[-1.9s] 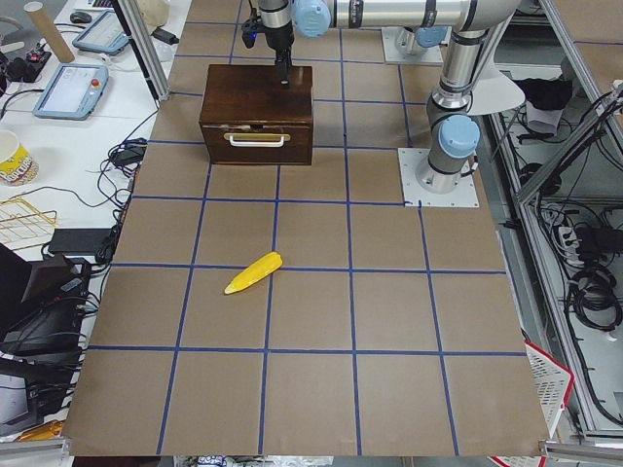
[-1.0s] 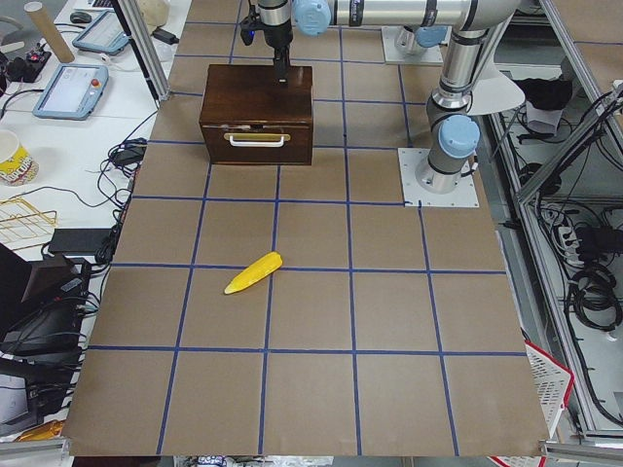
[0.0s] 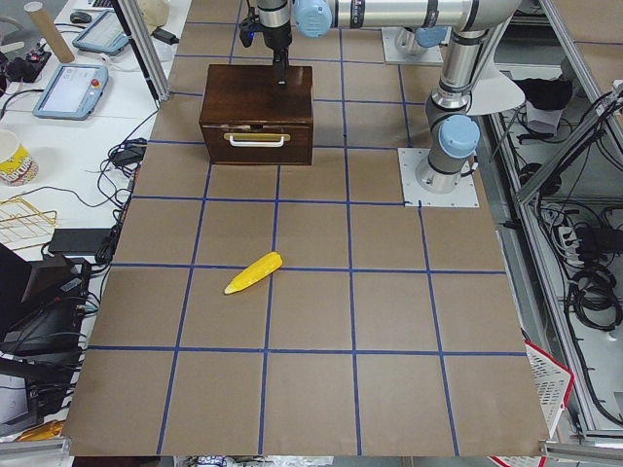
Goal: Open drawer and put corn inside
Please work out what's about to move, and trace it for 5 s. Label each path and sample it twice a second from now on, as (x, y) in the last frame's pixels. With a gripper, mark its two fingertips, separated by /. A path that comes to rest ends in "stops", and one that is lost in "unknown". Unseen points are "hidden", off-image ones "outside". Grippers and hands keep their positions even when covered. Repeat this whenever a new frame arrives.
robot's left gripper: (284, 89)/(286, 70) (282, 94)/(283, 75) (272, 111)/(272, 89) (260, 142)/(262, 117) (250, 159)/(254, 133) (249, 165)/(253, 139) (249, 167)/(253, 140) (250, 168)/(253, 142) stops

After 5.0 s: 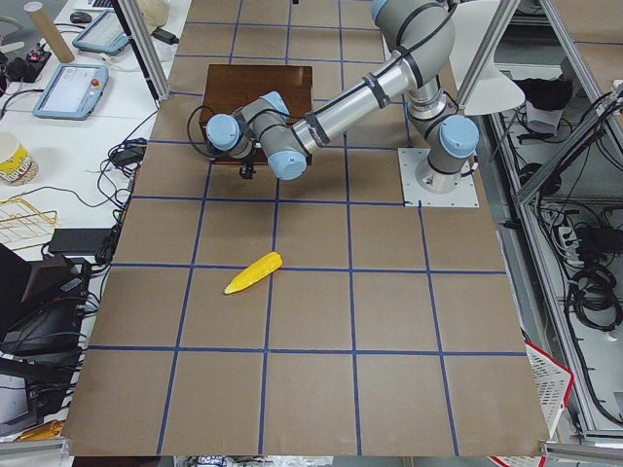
wooden drawer with white handle: (257, 139) (257, 139) (257, 139) (257, 140) (256, 143) (256, 145) (256, 148) (255, 151) (254, 155) stops
robot's left gripper: (254, 171)/(256, 145) (252, 172)/(256, 146) (251, 173)/(255, 147) (250, 178)/(254, 152) (247, 182)/(252, 156) (247, 187)/(251, 160) (243, 190)/(249, 164) (242, 197)/(247, 171) (242, 201)/(247, 175) (244, 207)/(248, 180) (239, 208)/(243, 180)

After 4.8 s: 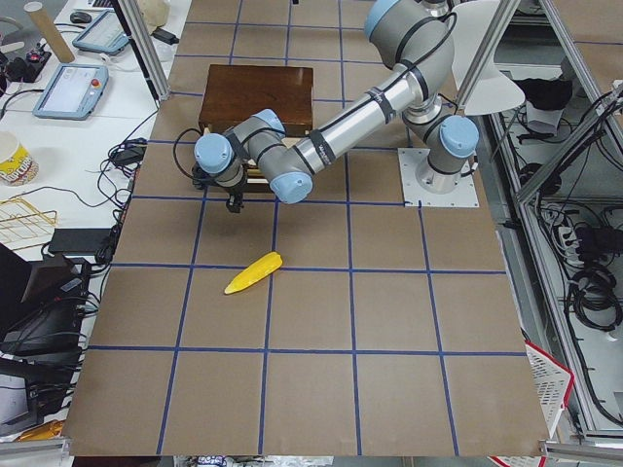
yellow corn cob: (254, 272) (254, 272) (254, 272) (254, 272) (254, 272) (252, 271) (250, 269) (244, 258) (233, 225) (232, 178) (235, 142)
robot's left gripper: (242, 205)/(246, 178) (241, 225)/(243, 197) (248, 247)/(239, 221) (256, 261)/(244, 237) (258, 276)/(246, 254) (260, 281)/(249, 258) (260, 277)/(255, 266) (252, 266)/(249, 259) (237, 231)/(236, 224) (239, 180)/(239, 173) (241, 147)/(242, 140)

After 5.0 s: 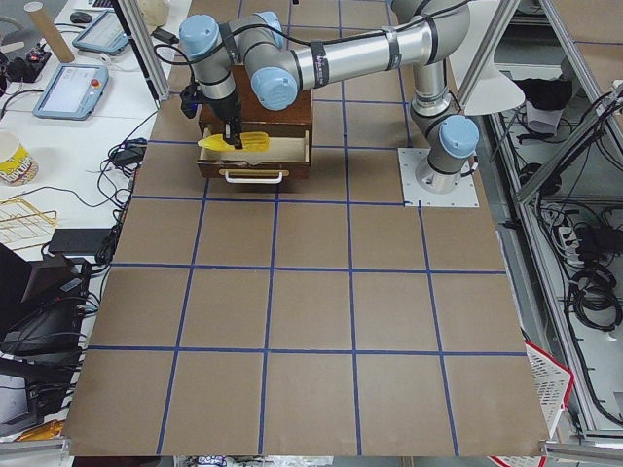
yellow corn cob: (235, 142) (239, 143) (243, 144) (246, 147) stops
robot's left gripper: (240, 147)/(241, 141) (244, 143)/(245, 136) (250, 148)/(252, 142) (250, 152)/(251, 146) (250, 157)/(252, 146) (246, 159)/(251, 135) (242, 142)/(248, 118) (245, 100)/(253, 79) (264, 82)/(271, 63) (281, 83)/(287, 63) (291, 86)/(296, 66)

